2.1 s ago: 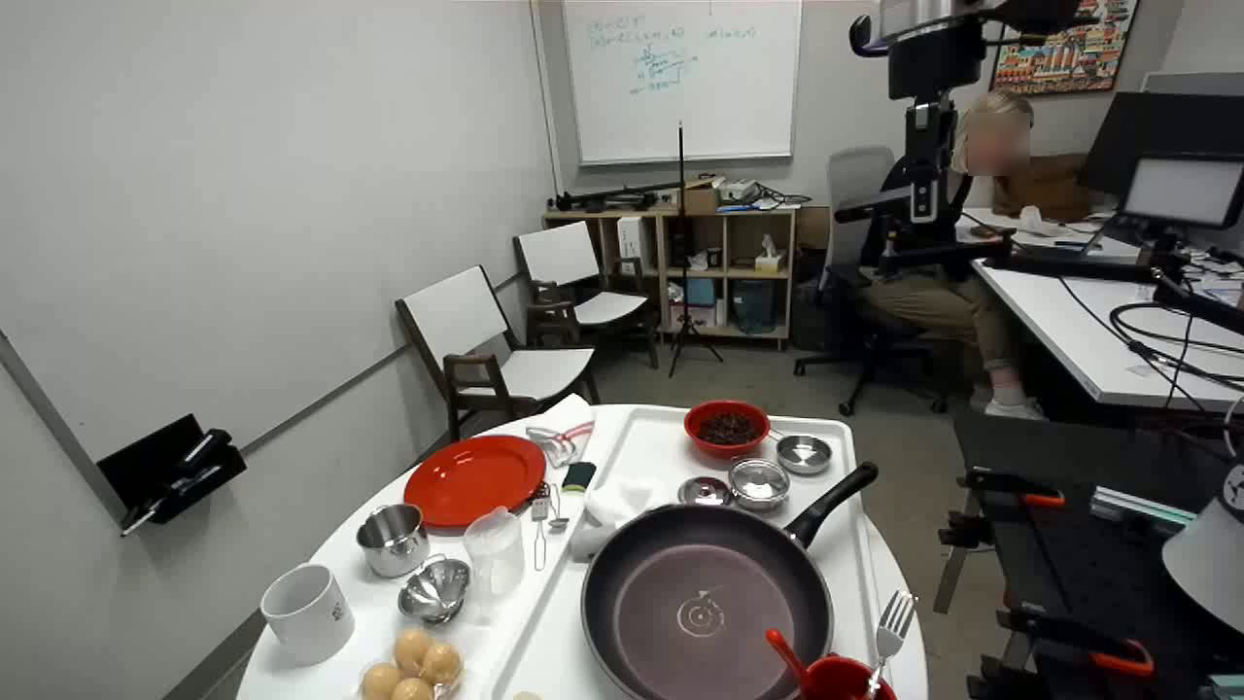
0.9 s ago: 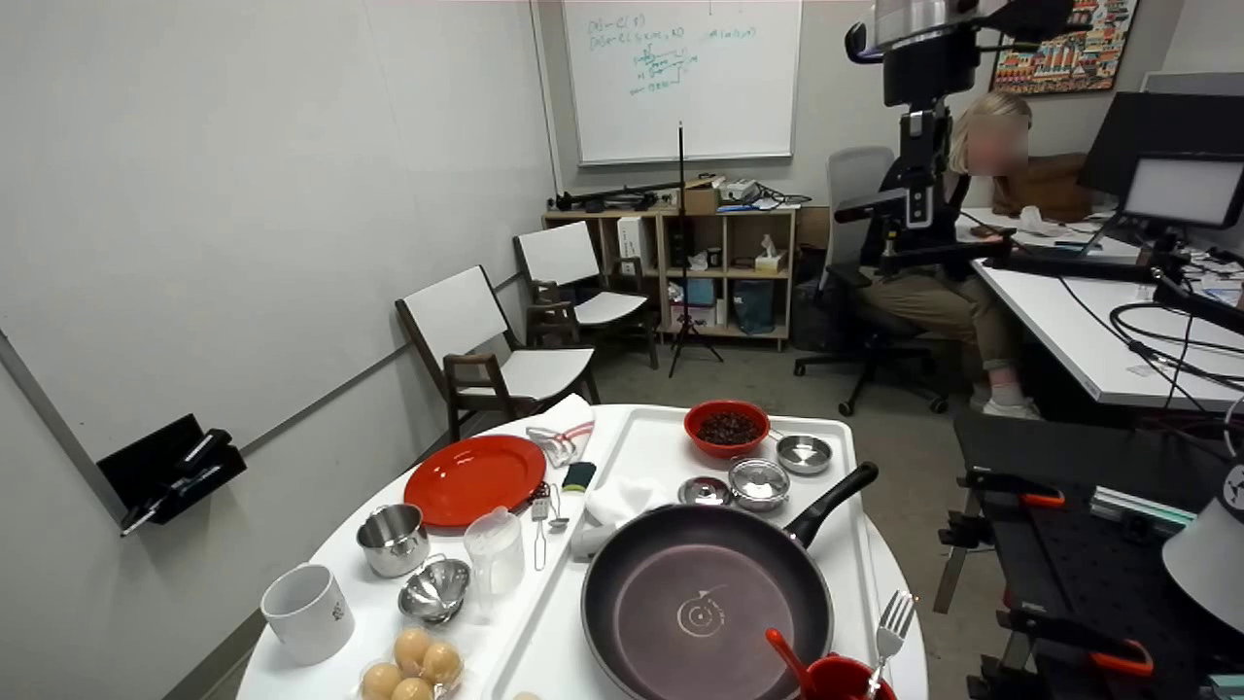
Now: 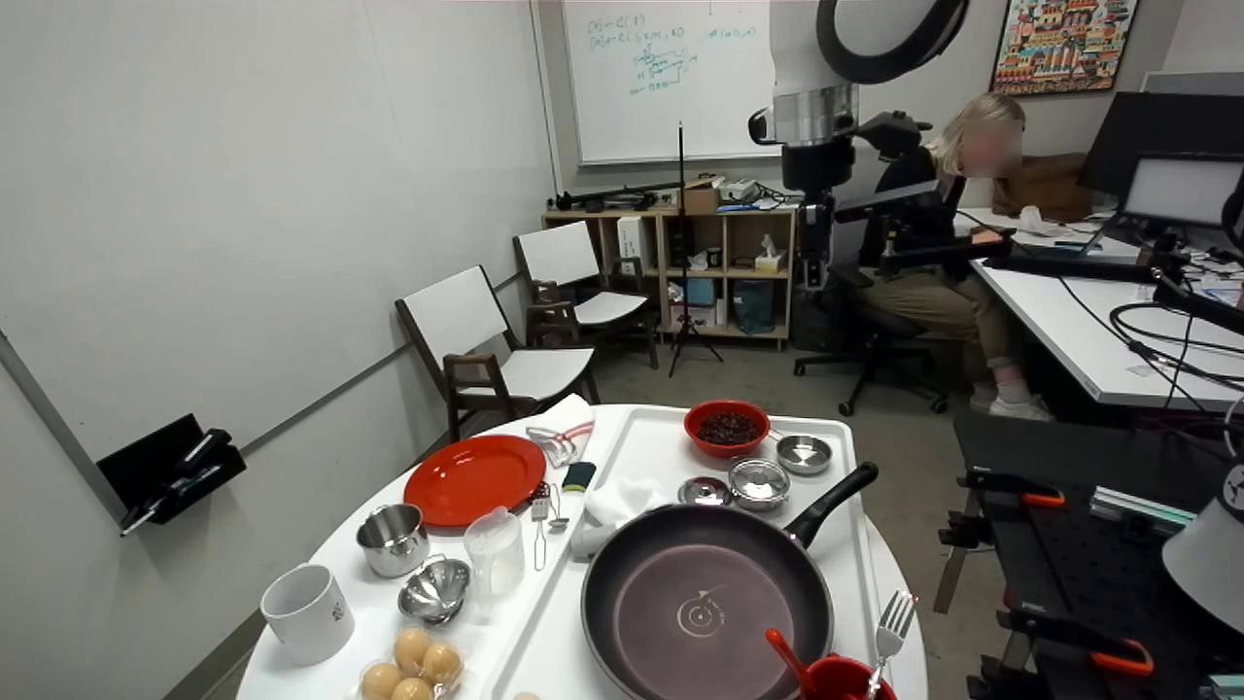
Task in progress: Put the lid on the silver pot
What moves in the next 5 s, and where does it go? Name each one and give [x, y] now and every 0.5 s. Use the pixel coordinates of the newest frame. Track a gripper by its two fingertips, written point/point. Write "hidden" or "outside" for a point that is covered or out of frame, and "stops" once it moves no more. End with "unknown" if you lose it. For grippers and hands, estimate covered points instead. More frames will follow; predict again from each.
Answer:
gripper: [823, 264]/[816, 289] [761, 285]/[765, 311] [715, 297]/[724, 325] [703, 338]/[712, 365] [687, 366]/[694, 394] [688, 396]/[698, 424] [712, 415]/[727, 445] [732, 426]/[751, 457] stops

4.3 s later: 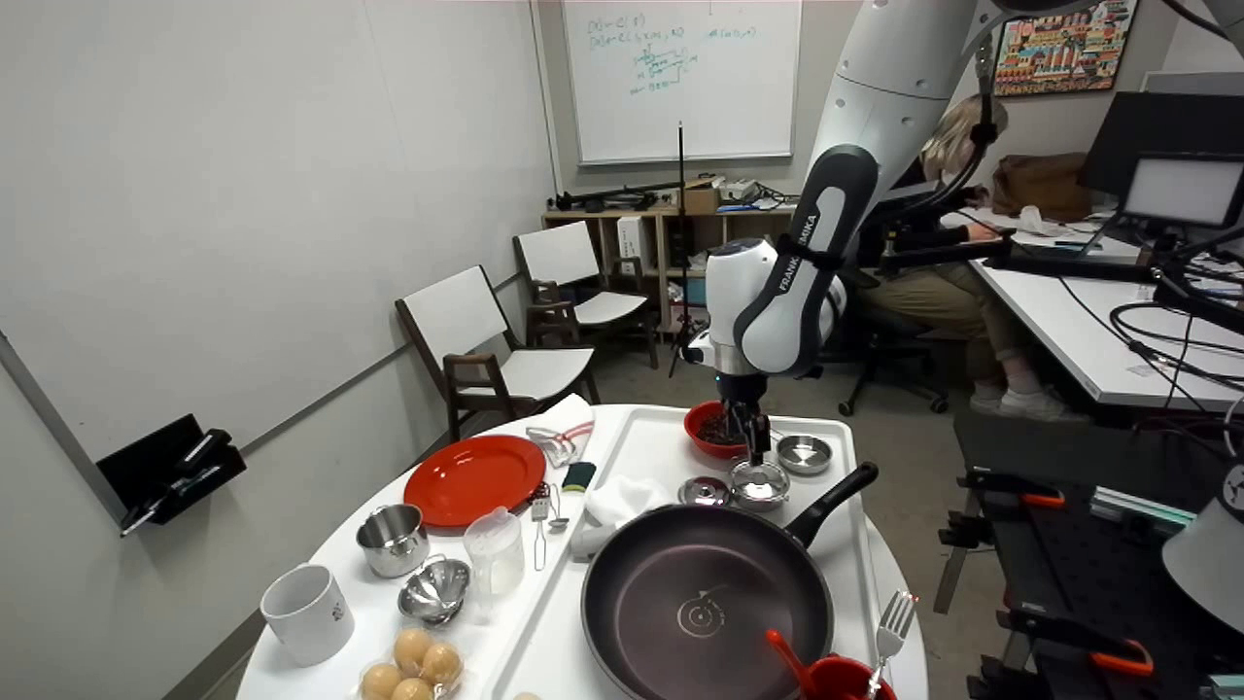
small silver lid: [706, 494] [706, 494] [706, 494] [706, 494] [706, 494] [706, 494] [706, 494] [706, 494] [704, 494] [695, 487] [675, 472]
gripper: [735, 432]/[755, 463] [735, 432]/[755, 463] [728, 432]/[748, 464] [718, 443]/[737, 475] [706, 447]/[724, 480] [694, 456]/[713, 489] [695, 467]/[716, 500] [696, 474]/[714, 502] [700, 486]/[706, 495] [696, 485]/[701, 492] [674, 471]/[678, 478]

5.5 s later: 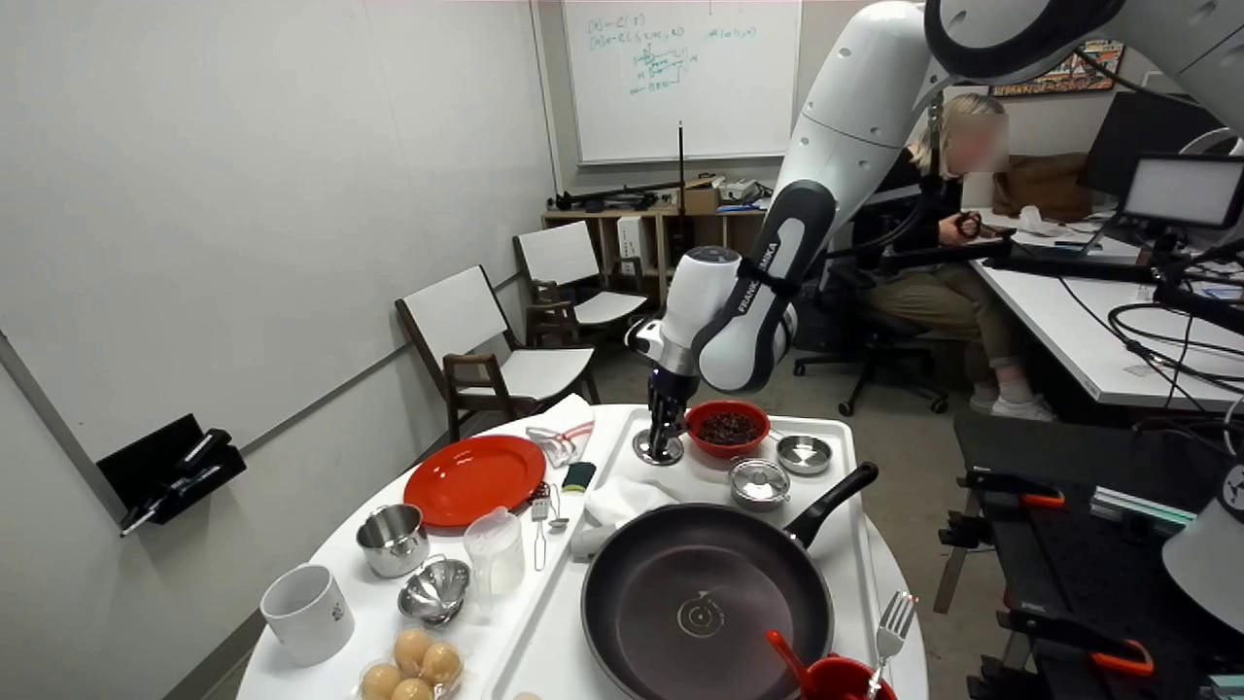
small silver lid: [657, 447] [669, 417] [720, 406] [793, 408] [838, 416] [836, 419] [825, 424] [815, 426] [806, 431] [799, 438] [799, 441]
gripper: [655, 439]/[659, 446] [663, 407]/[667, 414] [714, 395]/[718, 402] [793, 400]/[797, 406] [837, 406]/[840, 412] [832, 408]/[834, 414] [822, 415]/[824, 422] [813, 415]/[814, 421] [802, 421]/[803, 427] [795, 428]/[796, 434] [797, 432]/[799, 439]

